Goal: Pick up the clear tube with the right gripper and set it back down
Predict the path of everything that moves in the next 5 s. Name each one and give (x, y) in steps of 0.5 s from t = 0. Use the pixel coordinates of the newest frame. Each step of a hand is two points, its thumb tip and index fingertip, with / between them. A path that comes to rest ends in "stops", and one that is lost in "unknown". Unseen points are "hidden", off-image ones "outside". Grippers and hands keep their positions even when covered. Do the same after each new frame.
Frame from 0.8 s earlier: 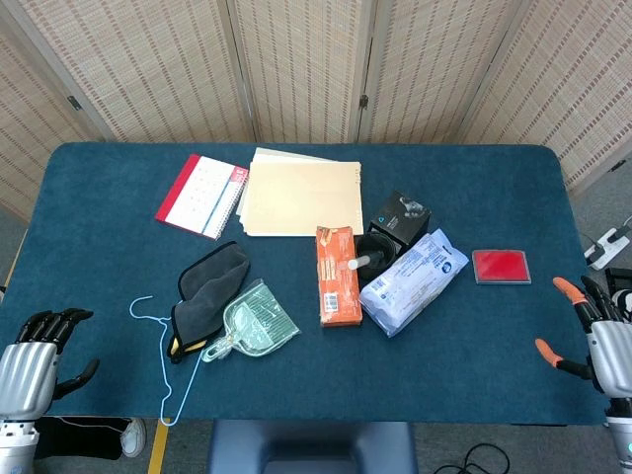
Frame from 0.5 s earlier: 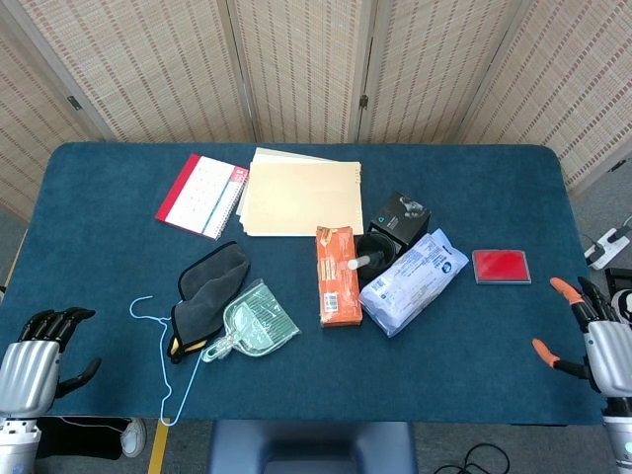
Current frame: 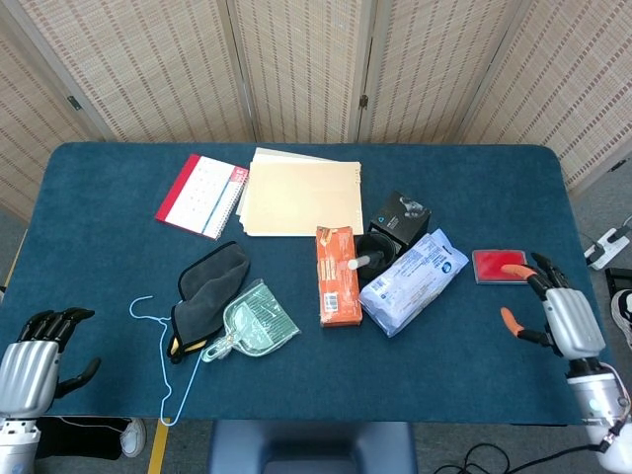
clear tube with white cap: (366, 260) (366, 260) (366, 260) (366, 260) (367, 257) (388, 241) (416, 227) (443, 223) (433, 229) (437, 232) (439, 232)
left robot hand: (100, 359)/(94, 313) (89, 364)/(82, 317) (87, 364)/(80, 318) (88, 363)/(80, 317) (85, 365)/(77, 319) (90, 363)/(83, 317) (95, 361)/(89, 315) stops
right robot hand: (503, 310)/(503, 269) (405, 286)/(398, 245) (364, 275)/(358, 247) (363, 272)/(359, 253) (361, 264)/(359, 252) (387, 248)/(385, 234) (419, 232)/(417, 217) (443, 229)/(441, 215) (439, 232)/(436, 218) (440, 237)/(437, 223) (443, 237)/(439, 223)

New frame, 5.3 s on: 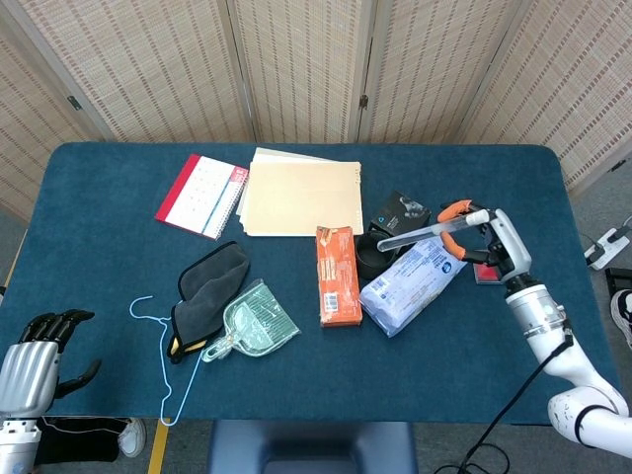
clear tube with white cap: (433, 230) (442, 232) (434, 233) (433, 222) (442, 219) (412, 232) (400, 234) (389, 242) (392, 246) stops
right robot hand: (443, 233)/(439, 219) (443, 237)/(441, 223) (441, 238)/(438, 223) (448, 226)/(443, 211) (446, 224)/(443, 210) (417, 236)/(414, 222) (402, 238)/(399, 224) (388, 246)/(386, 233) (396, 250)/(396, 222) (449, 262)/(453, 211) (510, 282)/(515, 234)

